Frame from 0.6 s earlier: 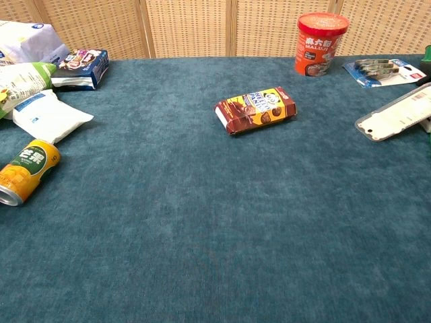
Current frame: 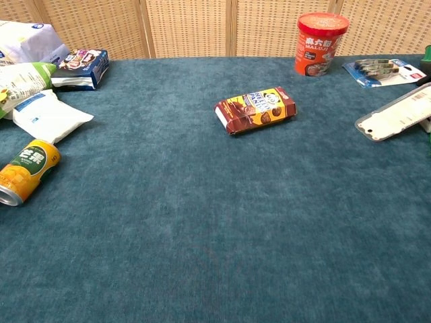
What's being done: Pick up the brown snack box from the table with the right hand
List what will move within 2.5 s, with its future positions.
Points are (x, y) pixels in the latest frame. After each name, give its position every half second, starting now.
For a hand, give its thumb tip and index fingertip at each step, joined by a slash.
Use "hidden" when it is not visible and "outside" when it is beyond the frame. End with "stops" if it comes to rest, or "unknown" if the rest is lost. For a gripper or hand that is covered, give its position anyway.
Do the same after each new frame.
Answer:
right robot hand: outside (373, 122)/(333, 29) (282, 118)/(244, 54) (262, 130)/(233, 84) (261, 130)/(241, 90) (261, 124)/(245, 81)

